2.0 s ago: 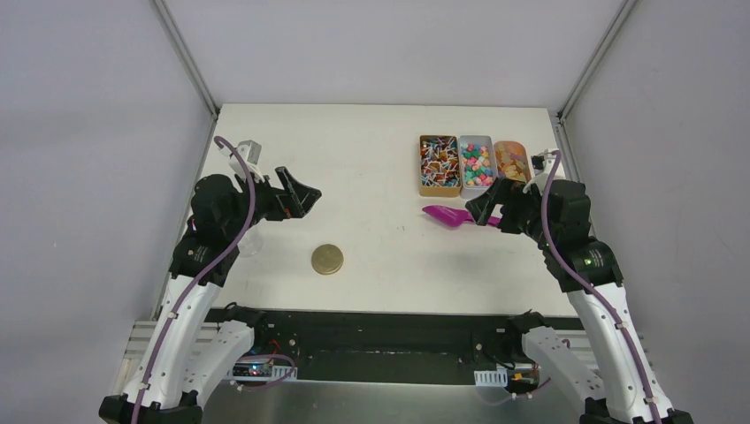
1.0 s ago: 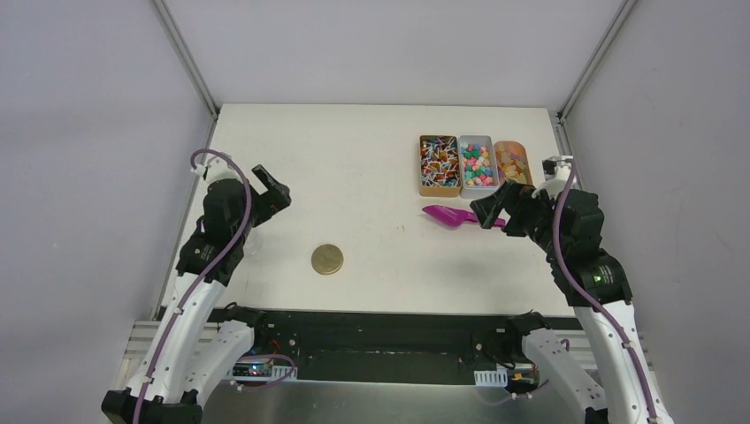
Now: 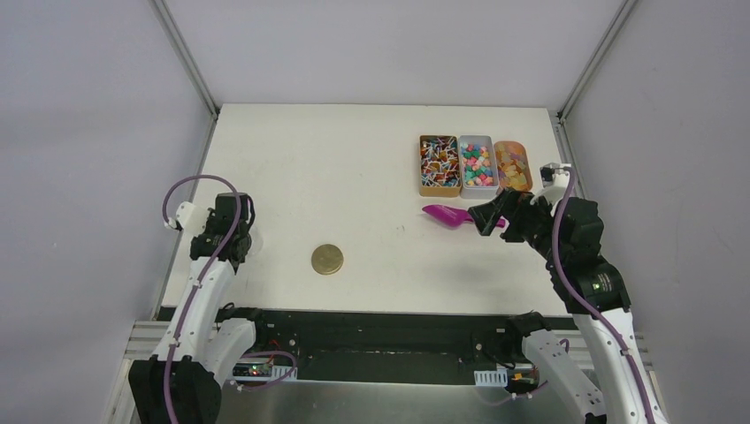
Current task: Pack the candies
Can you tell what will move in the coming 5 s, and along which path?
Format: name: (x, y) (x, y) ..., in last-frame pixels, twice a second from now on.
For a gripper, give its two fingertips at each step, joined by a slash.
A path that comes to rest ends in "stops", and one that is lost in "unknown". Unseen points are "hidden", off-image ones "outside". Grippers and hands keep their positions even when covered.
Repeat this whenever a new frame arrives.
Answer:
clear plastic jar: (247, 242) (249, 239) (255, 231) (280, 195) (334, 175) (358, 177) (373, 180) stops
robot's left gripper: (227, 242)/(233, 231) (236, 253)/(240, 244) (241, 241)/(241, 241) (264, 202)/(264, 202) (323, 176)/(323, 176) (356, 175)/(356, 175) (354, 179)/(368, 178) (348, 149)/(378, 147) (317, 173)/(351, 179) (292, 178)/(328, 184) (289, 176)/(325, 182)
robot's right gripper: (471, 208)/(501, 211) (469, 210)/(499, 211) (468, 211)/(499, 213) (469, 213)/(500, 215) (468, 216)/(498, 219) (466, 219)/(496, 222) (465, 218)/(495, 222) (458, 216)/(485, 224) (459, 220)/(486, 210) (474, 231)/(484, 220) (480, 227)/(488, 215)

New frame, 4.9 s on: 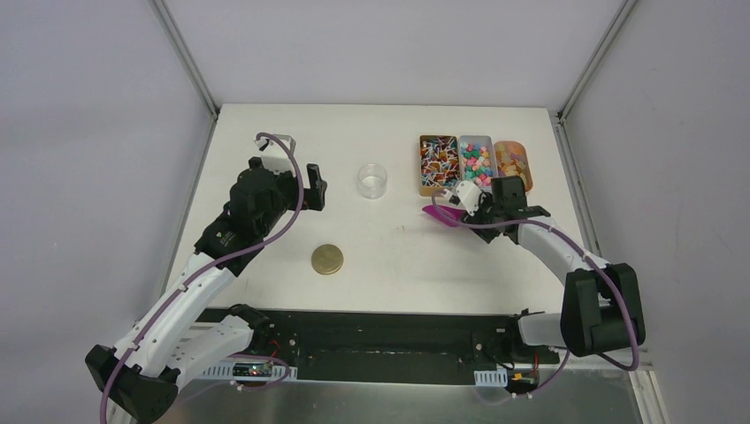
magenta scoop: (459, 218) (459, 218) (459, 218) (459, 219) (458, 220) (451, 220) (440, 217) (418, 200) (396, 197) (383, 203) (378, 200)
robot's left gripper: (290, 176)/(325, 182) (284, 176)/(320, 180) (283, 177)/(319, 181) (283, 177)/(318, 180) (283, 177)/(318, 180) (283, 177)/(317, 180) (284, 174)/(318, 178) (311, 168)/(338, 173) (346, 161)/(360, 165) (363, 171)/(370, 173) (369, 179)/(369, 179)
robot's right gripper: (478, 230)/(486, 218) (478, 224)/(485, 212) (474, 219)/(477, 214) (468, 218)/(470, 215) (467, 232)/(476, 217) (466, 227)/(468, 225) (448, 225)/(451, 222) (420, 200)/(422, 198) (394, 217)/(394, 216) (385, 222)/(384, 221) (382, 223)/(382, 221)

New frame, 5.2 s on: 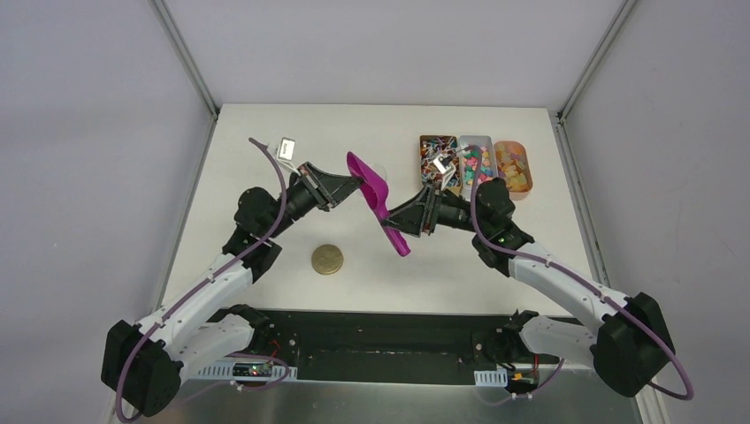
magenta scoop: (376, 199) (356, 183) (355, 194) (357, 202) (357, 208) (356, 208) (368, 202) (402, 178) (440, 173) (470, 171) (461, 174)
robot's left gripper: (361, 177)/(361, 177) (337, 173)/(337, 173) (336, 194)/(336, 194) (341, 207)/(341, 207) (340, 212)/(340, 212) (339, 213)/(339, 213) (318, 216)/(322, 188) (284, 196)/(305, 171) (294, 189)/(326, 190) (280, 191)/(314, 197) (275, 191)/(310, 195)
robot's right gripper: (383, 220)/(386, 215) (397, 215)/(406, 200) (398, 231)/(409, 199) (382, 226)/(392, 199) (372, 223)/(377, 206) (369, 221)/(371, 212) (376, 214)/(378, 206) (404, 185)/(410, 179) (470, 162)/(477, 159) (468, 164)/(475, 161) (456, 174)/(462, 171)

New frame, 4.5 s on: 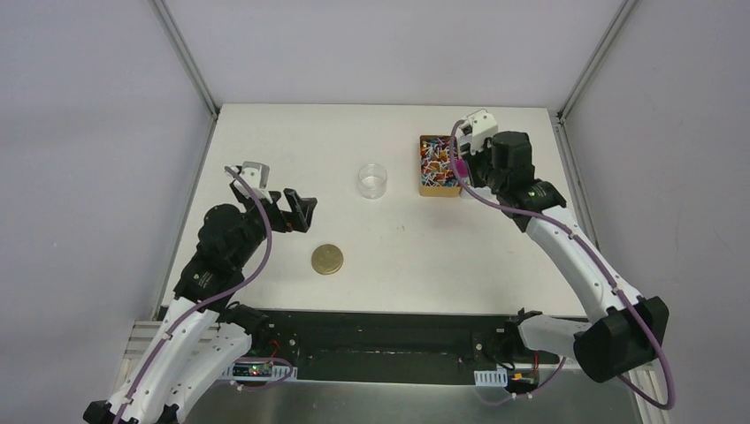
magenta scoop: (470, 171) (461, 174) (452, 177) (444, 179) (446, 181) (452, 181) (448, 175) (433, 177) (419, 179) (403, 183) (396, 183)
robot's left gripper: (281, 191)/(315, 197) (275, 191)/(310, 195) (271, 191)/(307, 195) (270, 191)/(306, 194) (270, 191)/(305, 195) (266, 191)/(302, 193) (263, 192)/(299, 194) (258, 193)/(295, 193) stops
robot's right gripper: (469, 164)/(476, 160) (456, 174)/(462, 171) (450, 170)/(457, 169) (446, 182)/(453, 180) (447, 187)/(453, 185) (454, 190)/(460, 188) (458, 186)/(465, 183) (447, 182)/(453, 177) (431, 185)/(435, 179) (414, 192)/(417, 185) (410, 190)/(412, 183)

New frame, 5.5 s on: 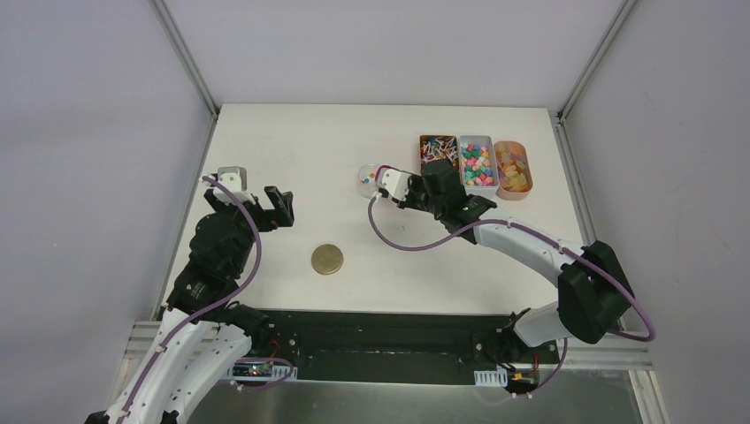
magenta scoop: (396, 182) hidden hidden (432, 162) (442, 171) (444, 174) (444, 174) (445, 174) (445, 169) (444, 162) (440, 156)
robot's right gripper: (408, 189)/(411, 182) (410, 187)/(413, 181) (421, 162)/(426, 158) (442, 168)/(448, 166) (444, 177)/(451, 175) (444, 174)/(450, 172) (443, 185)/(450, 183) (446, 188)/(453, 187) (451, 185)/(458, 184) (457, 180)/(464, 178) (455, 173)/(462, 171)

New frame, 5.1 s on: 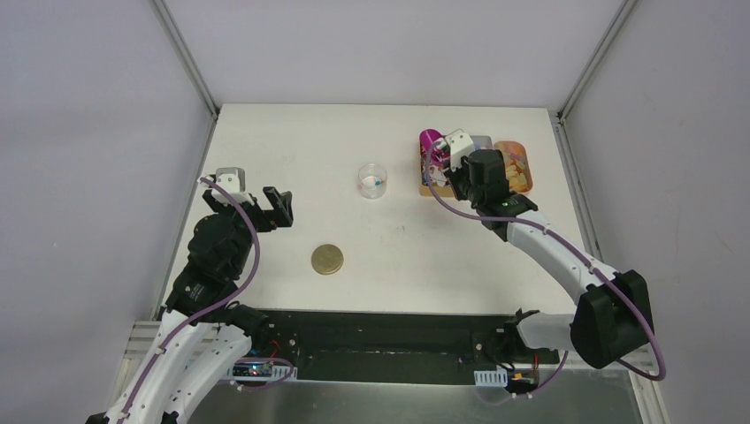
magenta scoop: (439, 155) (420, 165) hidden hidden hidden hidden (394, 178) hidden hidden hidden hidden
robot's right gripper: (453, 177)/(459, 173) (442, 185)/(446, 179) (429, 187)/(432, 180) (423, 190)/(425, 184) (418, 190)/(421, 183) (417, 189)/(419, 182) (415, 187)/(417, 180) (413, 183)/(415, 176) (413, 183)/(413, 176) (413, 181)/(413, 174) (405, 189)/(407, 182)

